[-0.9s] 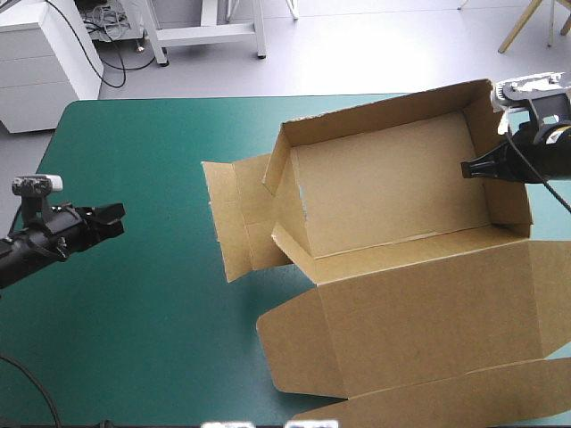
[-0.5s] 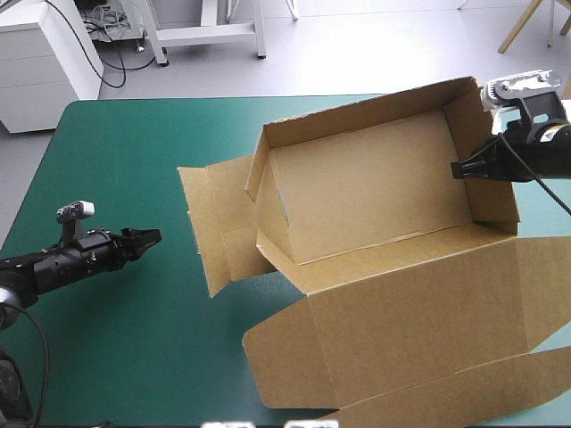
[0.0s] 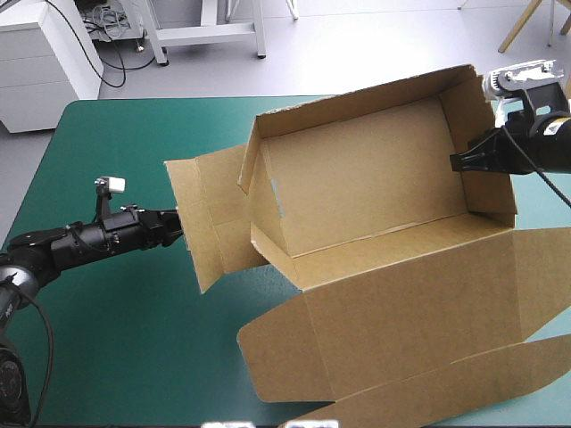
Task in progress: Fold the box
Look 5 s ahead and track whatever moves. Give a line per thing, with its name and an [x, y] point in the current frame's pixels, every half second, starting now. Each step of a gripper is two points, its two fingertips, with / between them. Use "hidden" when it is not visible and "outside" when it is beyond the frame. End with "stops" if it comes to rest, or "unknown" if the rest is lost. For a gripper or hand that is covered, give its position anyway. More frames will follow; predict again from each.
brown cardboard box: [383, 255] [377, 253] [382, 243] [387, 232] [388, 218] [372, 193] [356, 166] [362, 172] [350, 222] [338, 284] [324, 293]
left gripper: [198, 223]/[195, 216] [219, 217]/[215, 205] [243, 201]/[237, 186] [268, 185]/[260, 166] [289, 166]/[276, 147] [295, 134]/[270, 129] [279, 99]/[267, 96] [277, 100]/[267, 98] [269, 135]/[259, 133] [264, 186]/[253, 184] [279, 209]/[245, 198]
right gripper: [479, 159]/[490, 157] [473, 155]/[484, 153] [470, 145]/[481, 143] [468, 134]/[478, 132] [462, 122]/[472, 121] [442, 106]/[453, 105] [439, 91]/[450, 91] [443, 94]/[454, 94] [422, 132]/[433, 131] [400, 182]/[410, 181] [386, 206]/[402, 201]

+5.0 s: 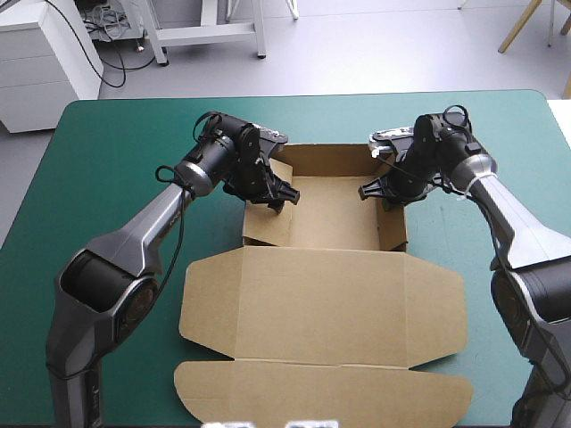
brown cardboard box: [324, 293] [324, 293] [324, 293] [324, 293] [324, 293] [324, 293] [337, 289] [400, 262] [477, 234] [491, 239] [491, 239]
left gripper: [279, 210]/[245, 198] [282, 206]/[244, 194] [243, 207]/[220, 178] [203, 207]/[195, 163] [182, 250]/[180, 199] [175, 323]/[172, 273] [171, 368]/[167, 318] [170, 366]/[166, 315] [169, 365]/[165, 314] stops
right gripper: [386, 206]/[402, 202] [361, 209]/[409, 197] [379, 197]/[423, 185] [398, 184]/[437, 172] [400, 186]/[432, 176] [389, 198]/[411, 192] [390, 196]/[404, 193] [459, 168]/[470, 168] [560, 154]/[567, 161] [569, 146]/[569, 157] [523, 139]/[536, 144]

